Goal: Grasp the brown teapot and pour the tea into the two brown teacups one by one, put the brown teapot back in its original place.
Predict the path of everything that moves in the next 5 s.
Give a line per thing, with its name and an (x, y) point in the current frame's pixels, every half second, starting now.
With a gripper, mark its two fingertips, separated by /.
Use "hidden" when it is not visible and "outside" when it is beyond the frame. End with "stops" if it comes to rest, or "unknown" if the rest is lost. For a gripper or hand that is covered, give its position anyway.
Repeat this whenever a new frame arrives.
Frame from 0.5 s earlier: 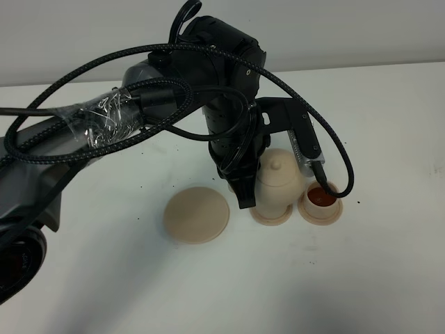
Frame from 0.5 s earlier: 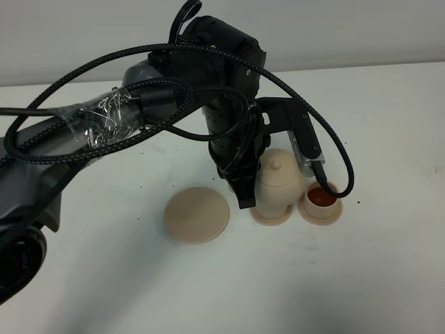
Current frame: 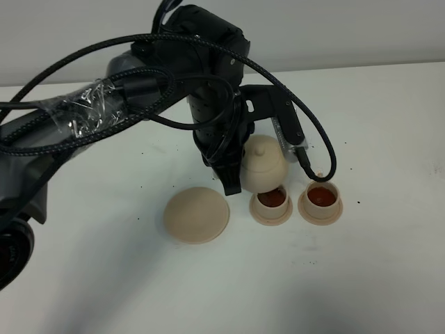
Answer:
brown teapot: (261, 164) (222, 193) (187, 219) (186, 206) (184, 213) stops
black robot gripper: (230, 179)/(224, 170) (194, 207)/(187, 198) (160, 232)/(154, 224) (159, 222)/(153, 214) (159, 230)/(153, 221) (160, 230)/(154, 222) (161, 230)/(152, 220) (160, 227)/(144, 213) (101, 224)/(77, 200) (33, 226)/(10, 198) outside

